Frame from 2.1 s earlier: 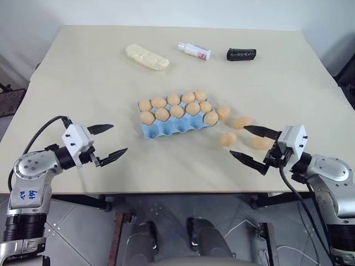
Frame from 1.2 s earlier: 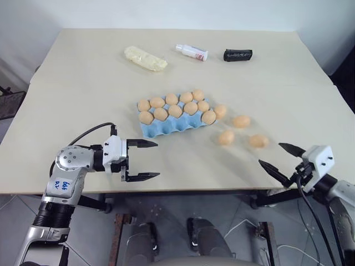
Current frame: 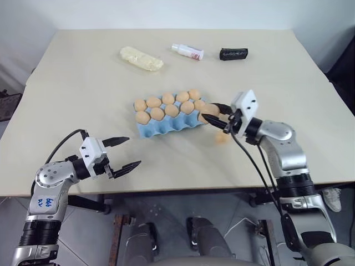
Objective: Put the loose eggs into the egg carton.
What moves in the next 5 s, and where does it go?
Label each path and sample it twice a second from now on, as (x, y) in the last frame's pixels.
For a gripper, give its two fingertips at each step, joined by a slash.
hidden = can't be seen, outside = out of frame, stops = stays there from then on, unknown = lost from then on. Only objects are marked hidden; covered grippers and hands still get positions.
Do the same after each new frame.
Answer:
brown egg: (210, 112) (188, 118) (191, 120) (189, 119) (190, 119) (189, 119) hidden (189, 119) (191, 120) (187, 119) hidden
brown egg: hidden (235, 117) (239, 119) (237, 118) (238, 118) (225, 117) (178, 117) (161, 127) stops
left gripper: (130, 138)/(141, 161) (126, 139)/(140, 161) (135, 137)/(147, 160) (147, 136)/(157, 160) (143, 135)/(155, 159) (131, 135)/(145, 157) (114, 137)/(131, 155) (114, 136)/(131, 155) (127, 131)/(142, 152) (122, 135)/(137, 154) (111, 140)/(127, 158)
right gripper: (211, 104)/(201, 114) (190, 107)/(178, 124) (248, 126)/(229, 142) (263, 132)/(243, 145) (246, 104)/(230, 116) (223, 110)/(213, 119) (181, 105)/(172, 119) (191, 101)/(177, 122) (234, 123)/(218, 141) (203, 115)/(189, 134) (167, 116)/(157, 134)

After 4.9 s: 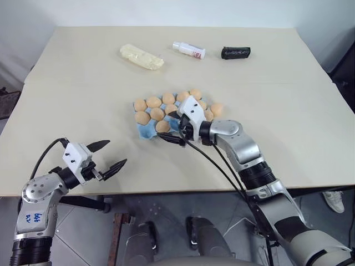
brown egg: (163, 127) (159, 127) (158, 124) (174, 124) (176, 124) (177, 124) (177, 124) hidden (176, 124) stops
brown egg: hidden hidden hidden (219, 137) (223, 138) (223, 138) (222, 137) (178, 124) (159, 126) stops
left gripper: (110, 141)/(127, 159) (111, 138)/(128, 156) (111, 136)/(129, 154) (116, 135)/(132, 154) (130, 135)/(143, 156) (142, 134)/(153, 156) (132, 134)/(146, 155) (111, 136)/(129, 154) (109, 140)/(127, 157) (130, 132)/(145, 153) (138, 130)/(152, 151)
right gripper: (168, 114)/(157, 134) (162, 119)/(155, 131) (162, 116)/(157, 125) (187, 114)/(179, 127) (239, 124)/(224, 142) (240, 127)/(224, 143) (222, 128)/(213, 140) (173, 114)/(166, 130) (161, 111)/(149, 131) (225, 122)/(210, 140) (242, 114)/(224, 128)

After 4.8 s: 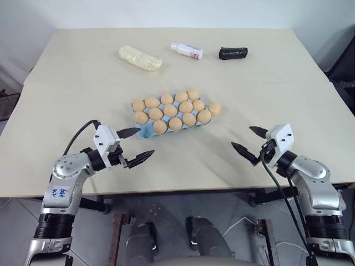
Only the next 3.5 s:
brown egg: (189, 119) (189, 119) (187, 119) (186, 119) (185, 119) hidden (179, 119) (183, 120)
brown egg: (160, 127) (160, 127) (158, 127) (156, 127) (155, 127) (153, 127) hidden (155, 127)
brown egg: (215, 109) (215, 110) (213, 110) (215, 109) (214, 113) (171, 113) (142, 124) (138, 131)
left gripper: (141, 129)/(154, 150) (134, 132)/(148, 152) (128, 131)/(144, 150) (128, 129)/(144, 149) (128, 129)/(144, 149) (104, 141)/(124, 158) (95, 146)/(116, 160) (99, 143)/(120, 158)
right gripper: (249, 127)/(231, 142) (231, 94)/(214, 107) (222, 95)/(204, 104) (222, 106)/(207, 115) (216, 106)/(206, 114) (171, 104)/(160, 115) (142, 109)/(130, 125) (163, 111)/(151, 131)

